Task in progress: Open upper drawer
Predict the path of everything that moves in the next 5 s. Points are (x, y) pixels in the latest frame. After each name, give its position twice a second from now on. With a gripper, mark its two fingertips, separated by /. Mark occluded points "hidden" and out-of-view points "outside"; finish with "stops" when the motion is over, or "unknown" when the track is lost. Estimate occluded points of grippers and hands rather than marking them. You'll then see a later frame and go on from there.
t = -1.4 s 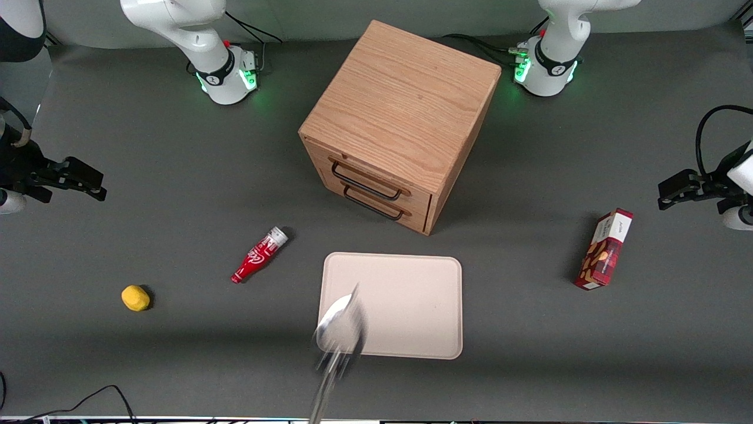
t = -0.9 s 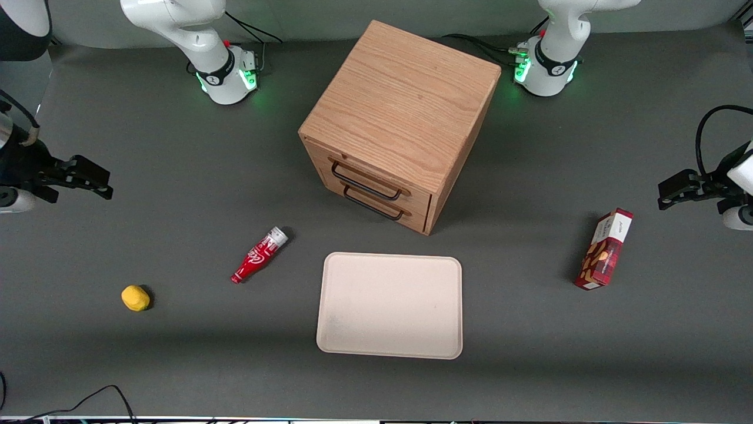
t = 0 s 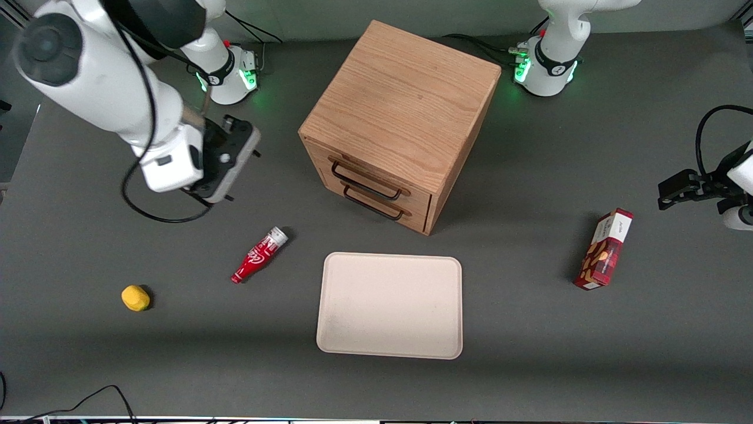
wooden upper drawer with black handle: (391, 135) (391, 135) (391, 135) (391, 135) (391, 135) (391, 135) (386, 145) (372, 171) (358, 196) (351, 210) (351, 210)
gripper: (231, 197)/(256, 157) (294, 212)/(310, 171) (330, 217)/(344, 177) (338, 220)/(351, 183) (347, 214)/(359, 179) (352, 212)/(364, 177) (351, 220)/(364, 186) (327, 247)/(344, 213) (302, 277)/(323, 244) (292, 292)/(314, 259) (292, 292)/(317, 259)

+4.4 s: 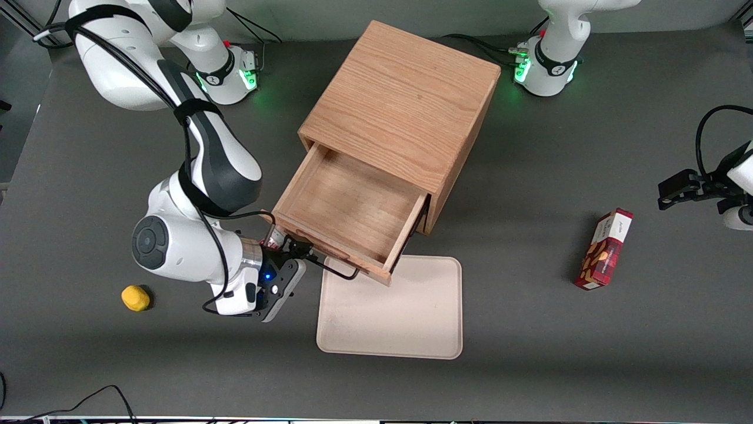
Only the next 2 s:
gripper: (292, 292)/(315, 259) (293, 293)/(316, 260) (274, 283)/(303, 247) (225, 238)/(261, 204) (107, 223)/(153, 199)

